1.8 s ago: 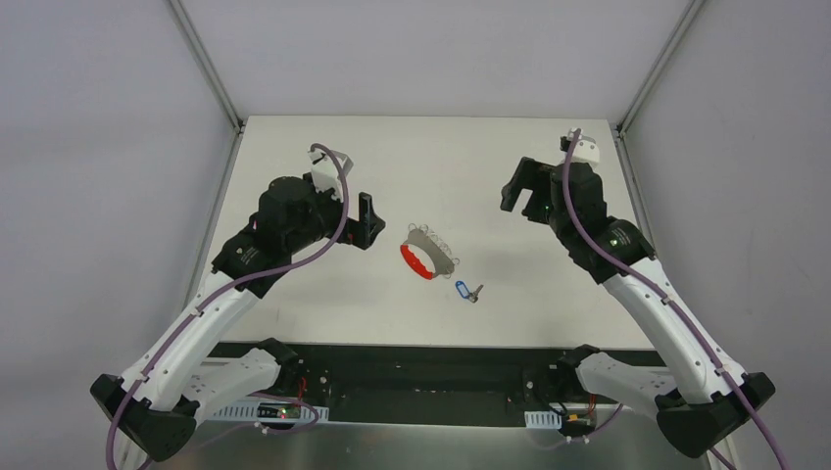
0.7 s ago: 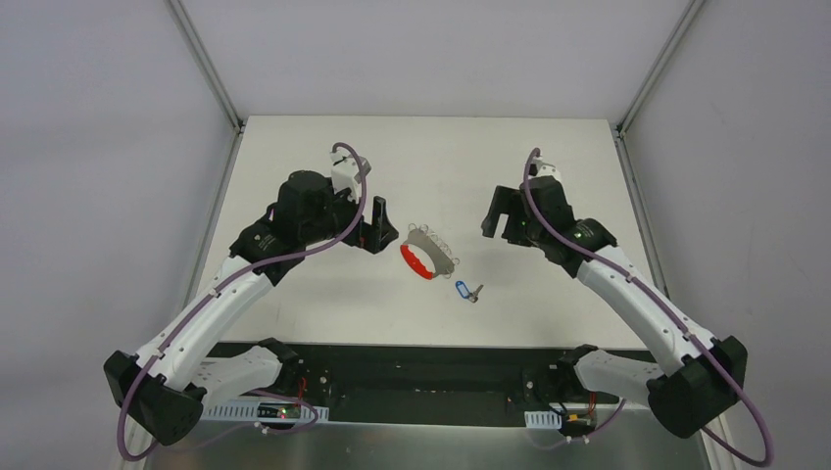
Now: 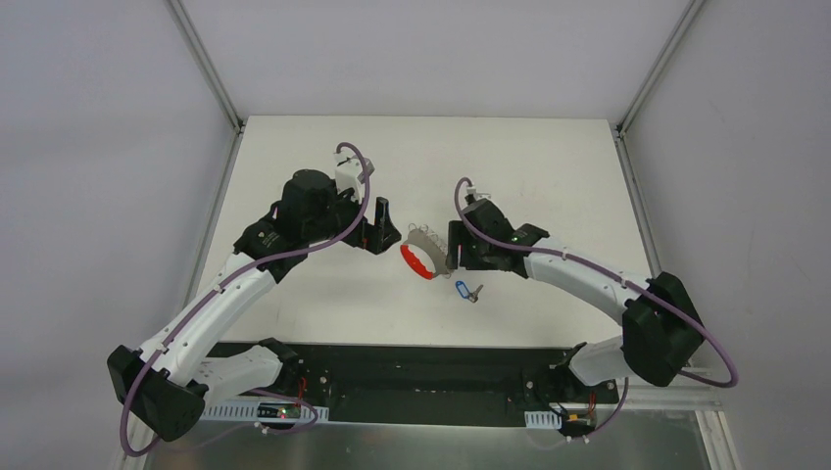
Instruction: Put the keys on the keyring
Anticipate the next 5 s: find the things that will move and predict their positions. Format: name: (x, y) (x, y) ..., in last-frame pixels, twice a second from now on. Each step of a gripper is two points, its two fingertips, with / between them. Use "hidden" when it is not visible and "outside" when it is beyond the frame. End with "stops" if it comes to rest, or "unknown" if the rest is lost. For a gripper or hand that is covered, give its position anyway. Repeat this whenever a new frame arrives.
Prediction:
metal keyring holder with red handle: (428, 254) (428, 254) (428, 254) (428, 254) (428, 254) (428, 254) (425, 254) (433, 281) (437, 300) (422, 292) (412, 273)
robot's left gripper: (369, 220)/(401, 236) (368, 220)/(400, 235) (368, 219)/(400, 235) (368, 219)/(400, 235) (367, 220)/(399, 235) (367, 220)/(399, 235) (364, 218)/(397, 234) (369, 222)/(397, 244) (388, 225)/(404, 254) (406, 223)/(409, 248) (419, 228)/(418, 244)
robot's right gripper: (448, 262)/(472, 262) (434, 269)/(450, 267) (437, 276)/(449, 273) (441, 274)/(450, 273) (444, 274)/(449, 273) (447, 272)/(447, 272) (445, 267)/(445, 267) (439, 262)/(439, 262) (438, 265)/(438, 265) (435, 269)/(435, 269) (430, 254)/(430, 254)

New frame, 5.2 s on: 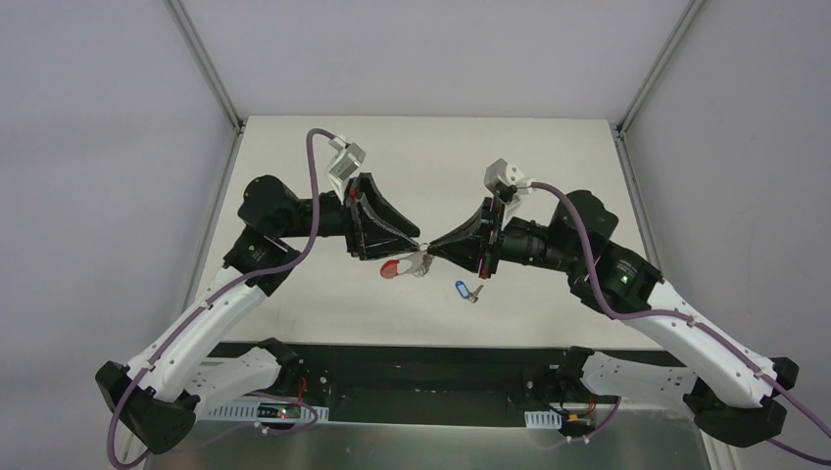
metal keyring holder with red handle: (408, 265) (418, 273) (410, 259) (412, 266) (410, 273) (407, 281) (405, 284) (405, 284) (406, 285) (412, 286) (423, 283)
robot's left gripper: (421, 231)/(420, 243) (421, 237)/(420, 241) (421, 240)/(421, 241) (425, 241)/(425, 242) (426, 247)/(426, 248) (424, 258)/(423, 259) (422, 261)/(422, 262) (423, 261)/(422, 262) (423, 261)/(422, 262) (423, 254)/(420, 268) (425, 235)/(421, 259)
robot's right gripper: (428, 247)/(428, 247) (422, 241)/(422, 240) (422, 240)/(422, 240) (429, 254)/(433, 240) (442, 248)/(452, 225) (436, 259)/(444, 244) (427, 260)/(432, 249) (422, 261)/(425, 254) (423, 264)/(424, 261) (429, 268)/(429, 268) (443, 263)/(443, 262)

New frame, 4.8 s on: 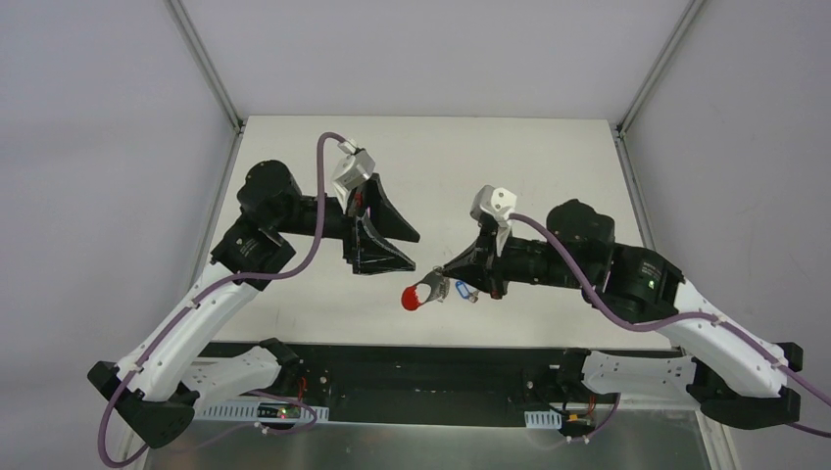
metal keyring holder with red handle: (426, 290) (418, 270) (424, 250) (429, 268) (426, 270) (420, 270) (413, 269) (408, 266) (404, 264) (401, 264) (400, 270)
robot's left gripper: (421, 237)/(417, 263) (433, 234)/(431, 255) (424, 243)/(422, 268) (426, 254)/(426, 256) (423, 251)/(423, 253) (417, 253)/(417, 255) (410, 256)/(410, 257) (405, 255)/(405, 257) (400, 251)/(400, 253) (398, 249)/(399, 250) (397, 256)/(397, 258)
robot's right gripper: (443, 268)/(443, 268) (436, 256)/(436, 256) (442, 236)/(442, 236) (441, 237)/(441, 237) (442, 231)/(442, 231) (438, 229)/(438, 229) (432, 232)/(432, 231) (426, 227)/(426, 227) (420, 218)/(420, 218) (409, 218)/(410, 218) (409, 233)/(409, 233)

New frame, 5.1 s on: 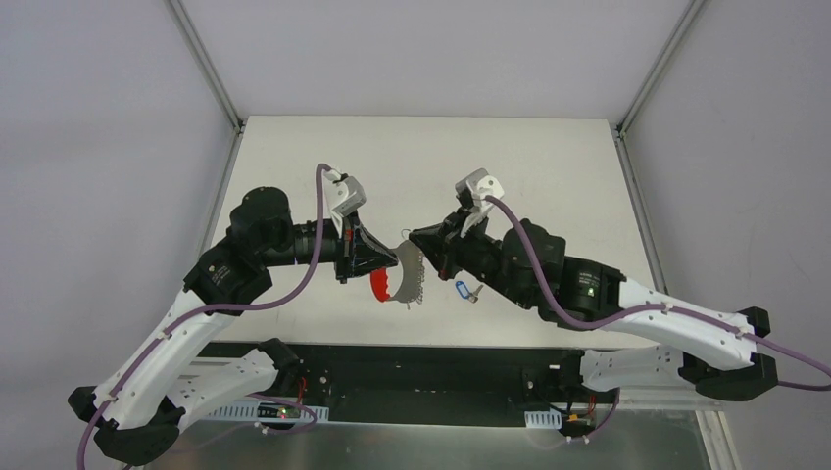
metal keyring holder with red handle: (400, 273) (405, 266) (417, 269) (405, 285) (421, 277) (406, 284) (405, 281) (417, 283) (413, 295) (408, 301) (407, 301)
robot's left gripper: (398, 256)/(398, 258) (401, 243)/(404, 256) (401, 236)/(404, 255) (402, 227)/(403, 251) (407, 229)/(405, 249) (407, 242)/(407, 245) (408, 249)/(408, 250) (413, 251)/(413, 253) (412, 256)/(412, 257) (409, 267)/(409, 268) (407, 273)/(406, 274)
robot's right gripper: (411, 232)/(411, 232) (412, 244)/(412, 244) (422, 243)/(423, 243) (422, 249)/(422, 249) (416, 250)/(416, 249) (414, 248)/(414, 248) (416, 249)/(416, 248) (427, 257)/(430, 250) (431, 262)/(439, 241) (420, 284)/(425, 260) (417, 290)/(420, 267)

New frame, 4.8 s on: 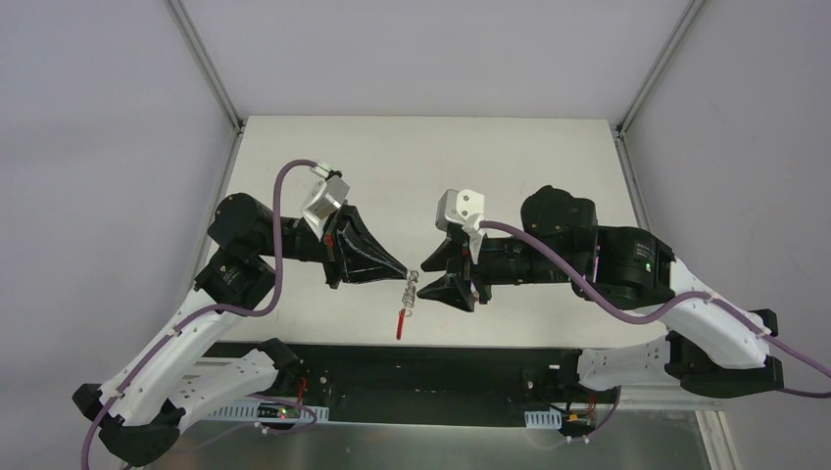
metal keyring holder with red handle: (406, 302) (408, 299) (410, 308) (409, 309) (433, 321) (459, 314) (483, 312) (501, 313) (506, 315) (504, 320) (498, 322)
robot's left gripper: (407, 271)/(407, 272) (406, 273)/(406, 275) (405, 274)/(404, 276) (404, 275)/(404, 276) (407, 266)/(402, 282) (435, 243)/(437, 259) (454, 279)/(463, 288) (474, 280)/(482, 289) (480, 282)/(485, 289) (477, 287)/(482, 293) (474, 292)/(478, 297)
robot's right gripper: (418, 290)/(421, 267) (410, 285)/(412, 267) (407, 281)/(408, 271) (406, 276)/(406, 275) (429, 288)/(429, 288) (469, 287)/(469, 287) (506, 280)/(506, 280) (515, 288)/(515, 288) (519, 292)/(519, 292) (517, 296)/(517, 296) (511, 297)/(511, 297)

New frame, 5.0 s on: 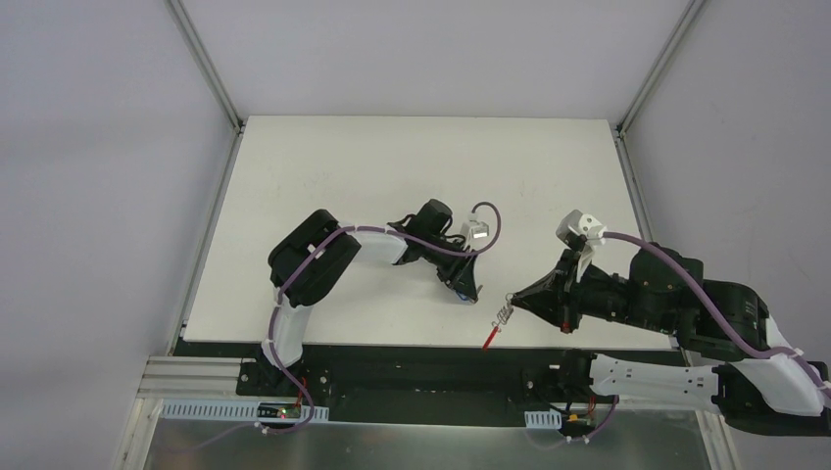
metal keyring holder with red handle: (499, 322) (494, 321) (491, 325) (492, 326) (497, 323) (492, 322) (466, 320) (451, 309) (438, 296) stops
key with blue tag: (467, 295) (464, 297) (462, 301) (461, 301) (468, 285) (463, 259) (444, 261) (430, 271) stops
robot's left gripper: (474, 291)/(479, 297) (473, 296)/(476, 300) (469, 297)/(472, 301) (469, 301)/(469, 302) (474, 278)/(474, 279) (468, 255)/(468, 256) (445, 249)/(445, 250) (430, 262)/(430, 263) stops
robot's right gripper: (511, 297)/(511, 297) (504, 297)/(504, 297) (501, 298)/(501, 298) (501, 299)/(502, 299) (509, 299)/(509, 299) (506, 297)/(506, 296) (478, 294)/(478, 294) (446, 283)/(446, 283) (443, 267)/(443, 267) (439, 258)/(439, 258) (435, 261)/(435, 261)

